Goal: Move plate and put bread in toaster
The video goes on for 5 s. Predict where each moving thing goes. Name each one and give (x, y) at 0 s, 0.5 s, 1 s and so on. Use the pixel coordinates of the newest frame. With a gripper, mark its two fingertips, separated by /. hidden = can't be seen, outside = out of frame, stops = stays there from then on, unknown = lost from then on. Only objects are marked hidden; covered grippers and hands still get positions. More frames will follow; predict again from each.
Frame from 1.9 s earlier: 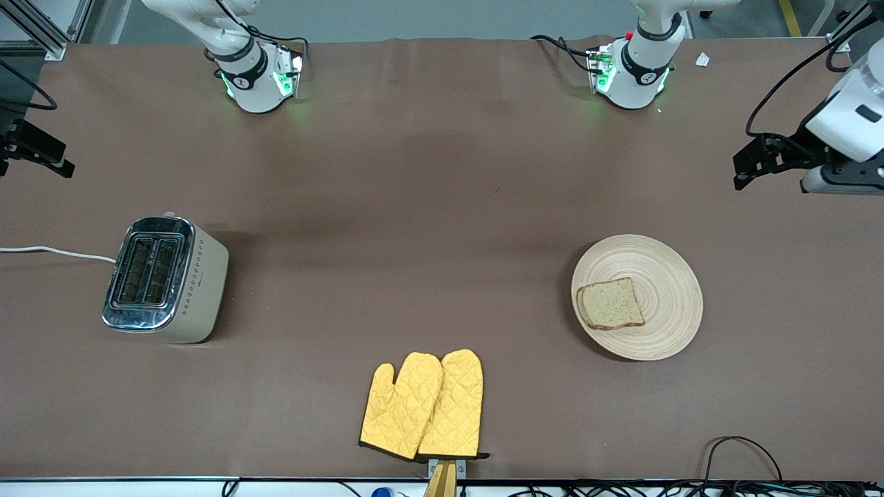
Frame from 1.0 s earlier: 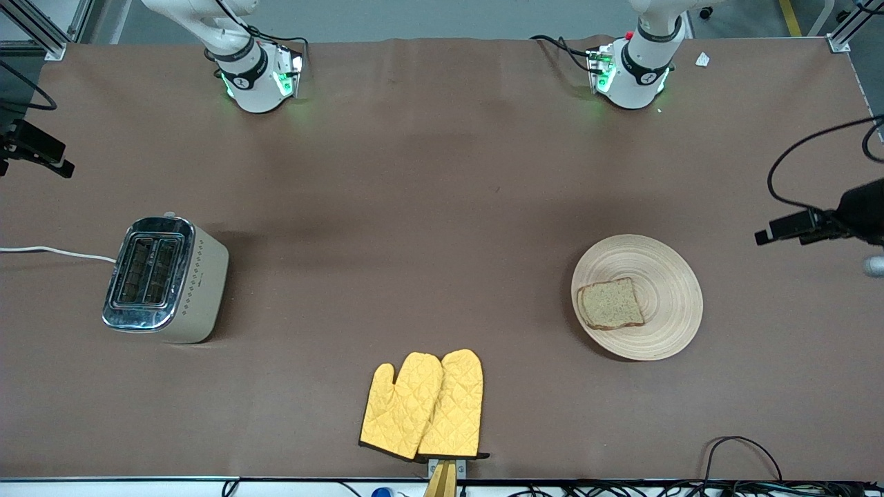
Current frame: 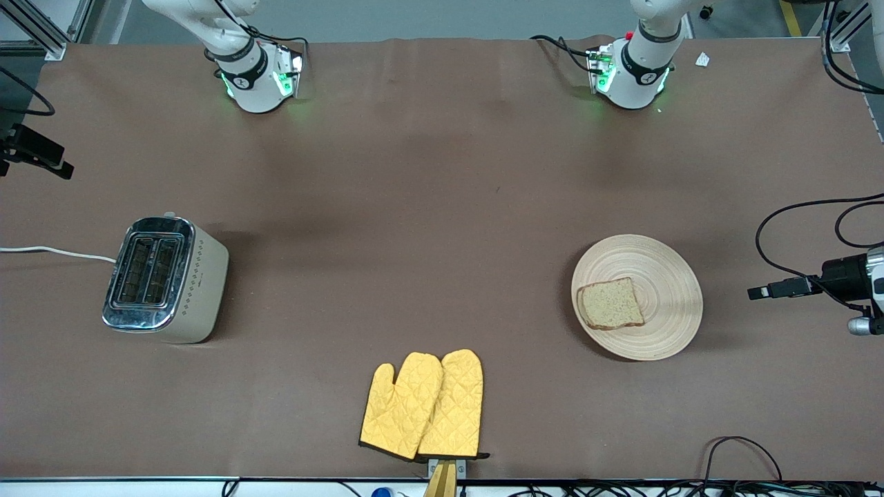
round wooden plate: (637, 297) (637, 297) (637, 297) (637, 297) (637, 297) (607, 295) (557, 292) (506, 289) (445, 282) (413, 270) (403, 264)
slice of bread: (610, 304) (610, 304) (610, 304) (610, 304) (610, 304) (580, 300) (529, 294) (477, 289) (418, 285) (387, 276) (378, 270)
robot's left gripper: (750, 295)/(768, 293) (729, 300)/(737, 304) (710, 299)/(714, 304) (698, 300)/(700, 304) (689, 298)/(690, 301) (686, 300)/(686, 302) (640, 308)/(641, 309) (560, 299)/(561, 301) (495, 286)/(496, 288) (462, 272)/(463, 273) (447, 263)/(456, 266)
robot's right gripper: (10, 171)/(70, 174) (18, 175)/(77, 176) (24, 177)/(80, 177) (45, 201)/(96, 203) (119, 242)/(164, 243) (247, 271)/(283, 280) (304, 287)/(337, 296) (303, 305)/(336, 314) (297, 306)/(330, 314) (309, 297)/(342, 303) (336, 275)/(368, 281)

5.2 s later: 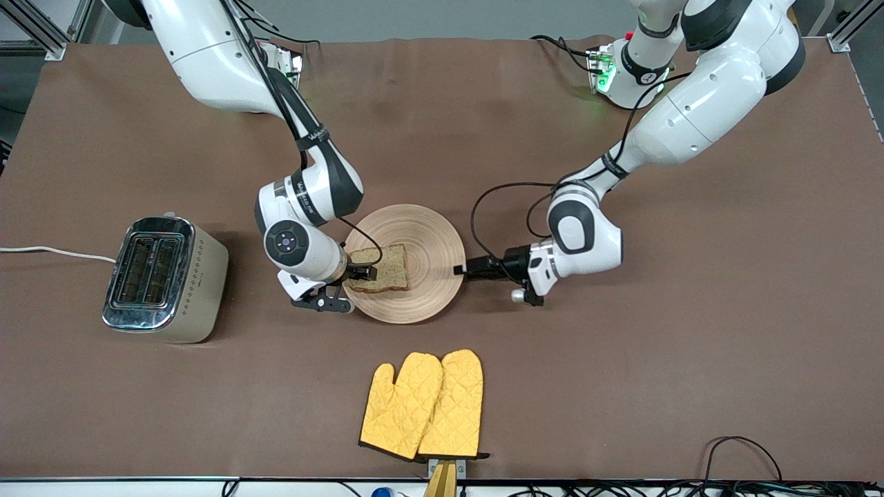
slice of bread: (377, 269) (377, 269) (377, 269) (377, 269) (377, 269) (350, 267) (308, 261) (255, 257) (122, 248) (127, 233) (133, 239)
robot's left gripper: (454, 271)/(466, 275) (514, 324)/(529, 324) (578, 358)/(595, 357) (639, 362)/(658, 360) (653, 342)/(684, 334) (665, 294)/(712, 287) (701, 248)/(755, 239) (743, 188)/(805, 177) (761, 170)/(823, 165) stops
robot's right gripper: (335, 273)/(368, 276) (339, 272)/(362, 274) (339, 274)/(358, 275) (342, 277)/(359, 279) (347, 278)/(358, 279) (351, 278)/(353, 278) (307, 256)/(308, 256) (213, 257)/(216, 257) (100, 260)/(103, 260) (106, 242)/(108, 242) (116, 245)/(118, 245)

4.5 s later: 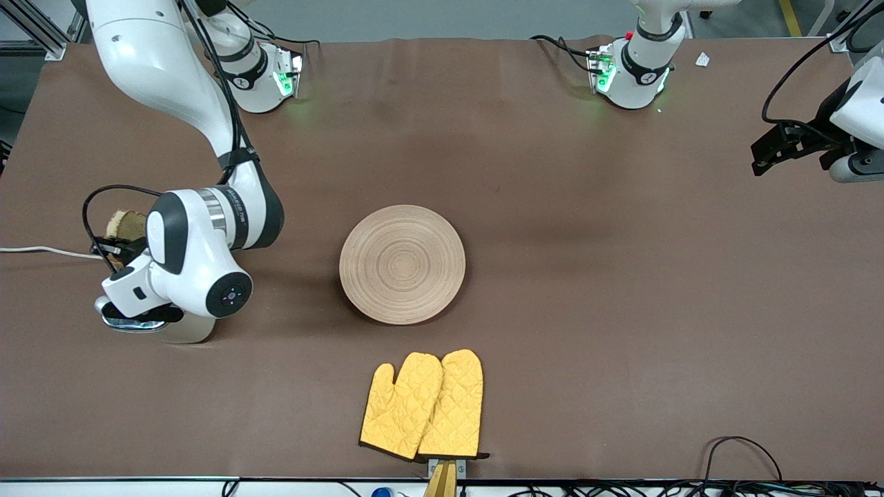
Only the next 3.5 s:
slice of bread: (128, 232) (133, 239) (138, 247) (134, 255) (130, 258) hidden hidden (152, 276)
robot's right gripper: (109, 241)/(111, 242) (116, 246)/(118, 247) (124, 263)/(126, 263) (117, 272)/(120, 272) (113, 273)/(115, 273) (96, 276)/(127, 281) (103, 263)/(161, 276) (62, 217)/(123, 237)

